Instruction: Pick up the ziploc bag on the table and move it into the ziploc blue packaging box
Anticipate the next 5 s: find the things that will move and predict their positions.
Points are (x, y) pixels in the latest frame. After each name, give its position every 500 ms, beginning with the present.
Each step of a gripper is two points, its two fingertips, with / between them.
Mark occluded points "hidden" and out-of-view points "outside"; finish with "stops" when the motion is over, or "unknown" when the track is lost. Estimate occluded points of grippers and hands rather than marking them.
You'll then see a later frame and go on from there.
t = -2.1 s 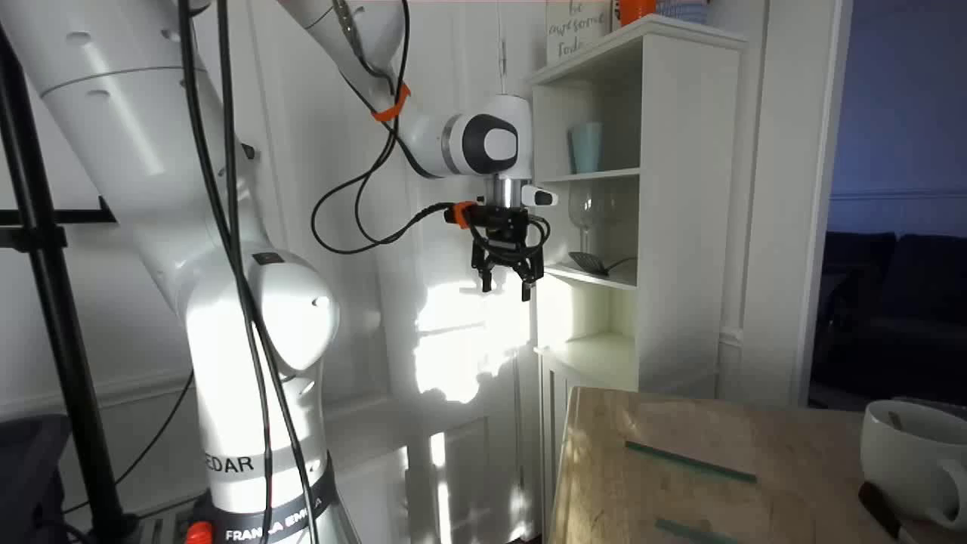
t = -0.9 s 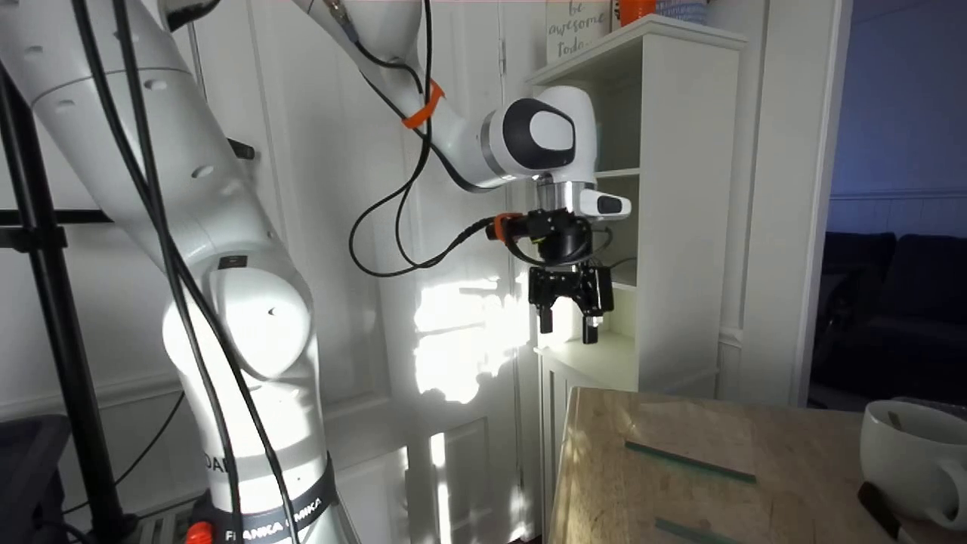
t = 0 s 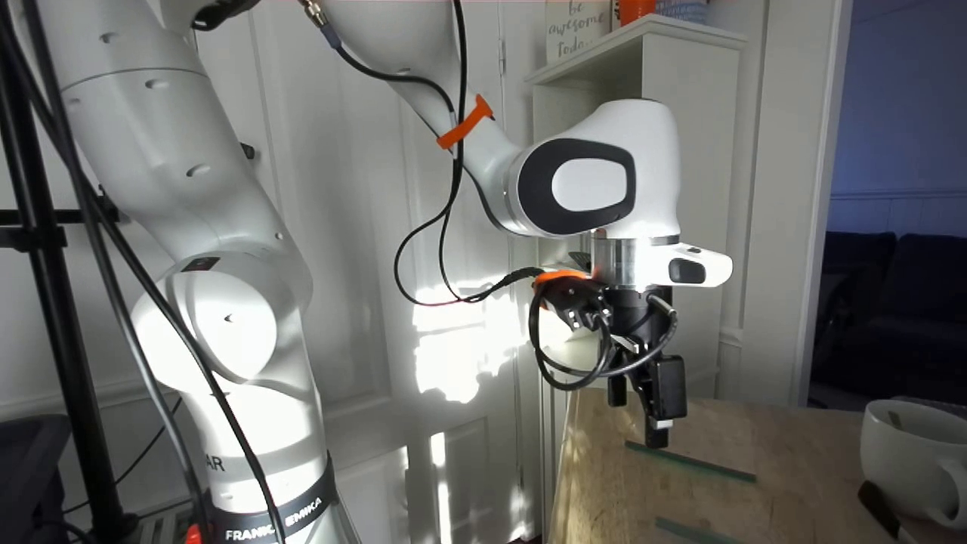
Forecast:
clear ziploc bag: (713, 538) (713, 538) (713, 538) (713, 538) (717, 537) (742, 529) (768, 521) (818, 417) (884, 385) (944, 393) hidden
gripper: (656, 445)/(620, 407) (655, 462)/(621, 420) (687, 529)/(657, 472) outside/(681, 509) outside/(698, 518) outside/(719, 528) (747, 523)/(746, 521) (797, 426)/(796, 424) (876, 366)/(876, 365) outside outside

